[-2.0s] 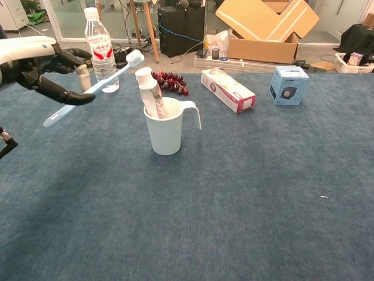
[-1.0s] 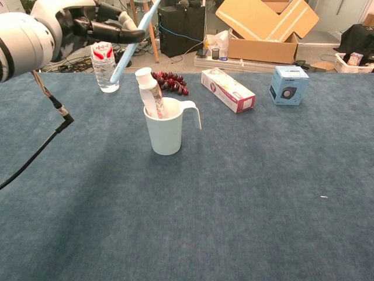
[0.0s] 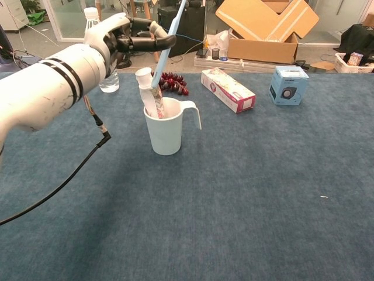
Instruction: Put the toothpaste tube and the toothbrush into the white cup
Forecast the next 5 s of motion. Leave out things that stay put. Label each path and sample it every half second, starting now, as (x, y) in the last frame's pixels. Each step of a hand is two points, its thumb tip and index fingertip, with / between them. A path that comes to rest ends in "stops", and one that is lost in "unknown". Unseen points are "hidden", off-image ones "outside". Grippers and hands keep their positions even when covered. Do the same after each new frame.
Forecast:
light blue toothbrush: (172, 34) (183, 39) (191, 46) (195, 47) (195, 51) (196, 56) (199, 62) (195, 55) (180, 44) (172, 47) (173, 54)
white toothpaste tube: (155, 107) (155, 107) (160, 106) (169, 108) (171, 109) stops
five-fingered robot hand: (174, 40)/(168, 39) (185, 44)/(178, 44) (193, 54)/(188, 53) (198, 57)/(192, 56) (198, 61)/(192, 60) (199, 67)/(192, 65) (201, 74)/(195, 72) (197, 64)/(191, 62) (183, 52)/(176, 50) (174, 58)/(167, 55) (175, 65)/(169, 63)

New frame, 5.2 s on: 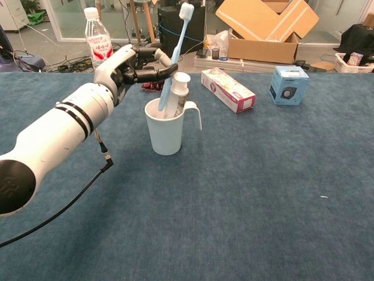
light blue toothbrush: (174, 57) (173, 57) (165, 52) (165, 56) (168, 62) (171, 68) (172, 87) (175, 107) stops
five-fingered robot hand: (176, 67)/(170, 64) (175, 67)/(169, 65) (168, 62)/(162, 60) (167, 65)/(161, 63) (170, 71)/(165, 69) (172, 73)/(167, 70) (170, 73)/(167, 68) (165, 68)/(162, 60) (125, 56)/(124, 52) (48, 115)/(56, 100) (0, 132)/(2, 111)

